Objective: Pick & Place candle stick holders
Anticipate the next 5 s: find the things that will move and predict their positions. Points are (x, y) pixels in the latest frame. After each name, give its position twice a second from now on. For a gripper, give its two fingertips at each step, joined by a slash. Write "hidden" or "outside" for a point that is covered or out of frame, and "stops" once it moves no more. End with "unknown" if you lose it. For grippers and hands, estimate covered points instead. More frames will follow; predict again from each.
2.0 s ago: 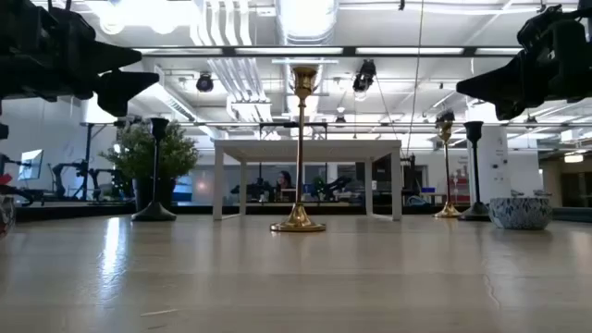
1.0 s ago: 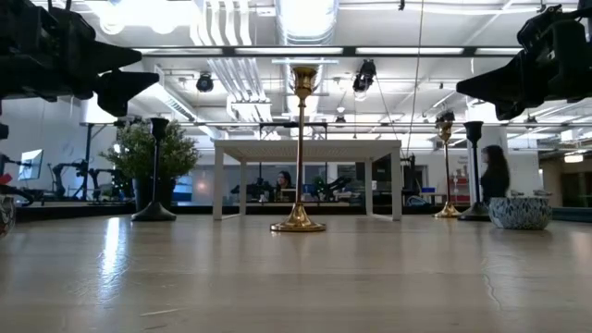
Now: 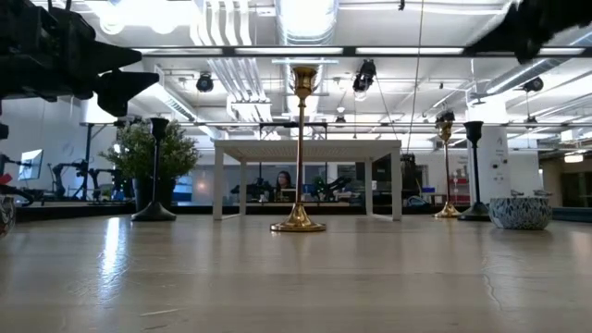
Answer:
black candlestick holder: (476, 171) (476, 171) (476, 171) (476, 171) (476, 171) (476, 171) (476, 171) (473, 171) (471, 171) (470, 171) (449, 138)
robot's right gripper: (465, 60)/(465, 60) (472, 139)/(472, 139) (480, 157)/(480, 157) (485, 163)/(493, 165) (474, 160)/(489, 164) (464, 166)/(479, 168) (467, 173)/(468, 173) (462, 170)/(466, 171) (455, 168)/(470, 169) (458, 161)/(460, 161) (434, 127)/(434, 127)

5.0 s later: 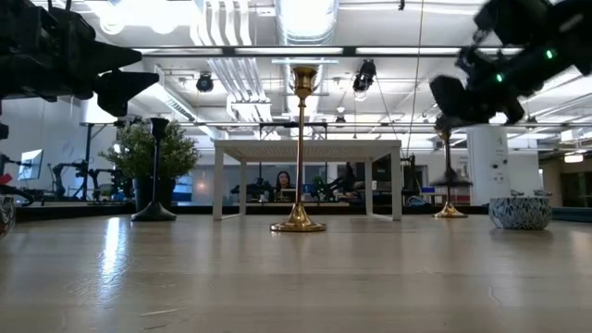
black candlestick holder: (449, 138) (426, 85) (366, 64) (327, 105) (323, 114) stops
robot's right gripper: (434, 127)/(434, 127) (408, 76)/(408, 76) (352, 58)/(352, 58) (316, 99)/(316, 99) (314, 107)/(314, 107) (315, 112)/(315, 112) (316, 115)/(316, 115) (317, 117)/(320, 120) (329, 102)/(337, 107) (384, 78)/(390, 86) (433, 126)/(439, 131)

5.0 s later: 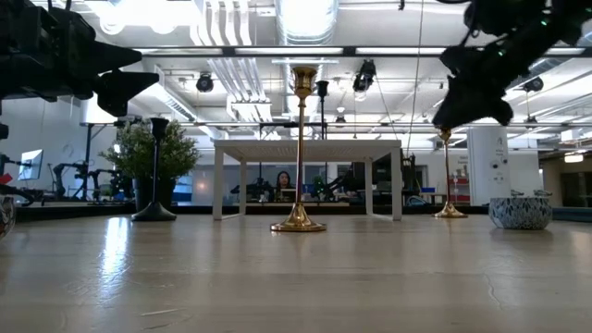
gold candlestick holder: (448, 169) (448, 169) (448, 169) (448, 169) (438, 159) (414, 134) (390, 109) (373, 96) (367, 100) (361, 105) (359, 105)
robot's right gripper: (433, 126)/(439, 131) (444, 148)/(450, 151) (441, 162)/(453, 164) (430, 169)/(446, 170) (435, 176)/(436, 176) (425, 120)/(425, 120) (385, 89)/(385, 89) (358, 100)/(358, 101) (350, 111)/(350, 111) stops

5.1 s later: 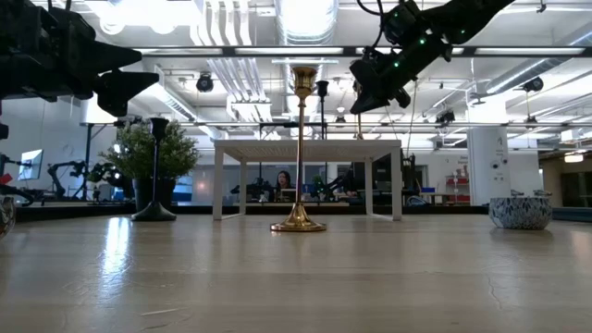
robot's left gripper: (158, 82)/(144, 64) (158, 82)/(144, 64) (158, 82)/(144, 64) (158, 82)/(144, 64) (158, 82)/(144, 64) (158, 82)/(144, 64) (158, 82)/(144, 64) (158, 82)/(144, 64) (158, 82)/(144, 64) (157, 97)/(143, 81) (160, 82)/(148, 63)
robot's right gripper: (352, 113)/(352, 113) (349, 119)/(349, 120) (348, 119)/(352, 121) (372, 95)/(381, 101) (411, 36)/(412, 48) (454, 36)/(453, 44) (476, 28)/(476, 28) (475, 10)/(475, 10) (466, 71)/(466, 71) (457, 89)/(457, 89) (457, 93)/(457, 93)

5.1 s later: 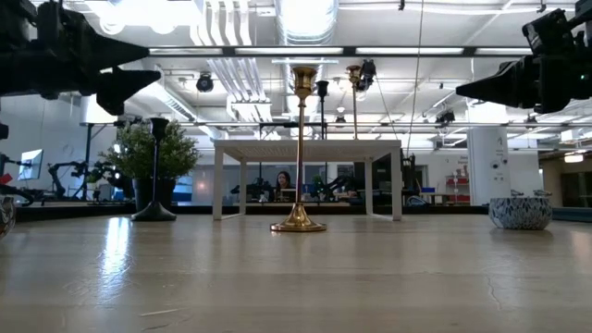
robot's left gripper: (161, 80)/(153, 61) (160, 71)/(155, 49) (155, 112)/(144, 95) (149, 157)/(146, 146) (145, 173)/(150, 169) (142, 168)/(154, 165) (146, 159)/(159, 157) (148, 159)/(161, 158) (153, 161)/(163, 160) (158, 161)/(160, 161) (158, 161)/(158, 161)

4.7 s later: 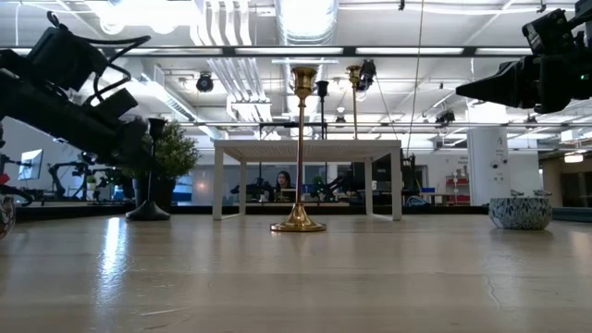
black candlestick holder: (151, 169) (155, 162) (168, 139) (186, 99) (217, 77) (245, 81) (266, 94) (286, 106) (287, 110) stops
robot's left gripper: (158, 161)/(158, 161) (161, 159)/(161, 159) (174, 135)/(174, 135) (186, 90)/(186, 90) (224, 73)/(224, 73) (256, 76)/(256, 76) (278, 95)/(278, 95) (288, 101)/(288, 101) (290, 108)/(290, 108) stops

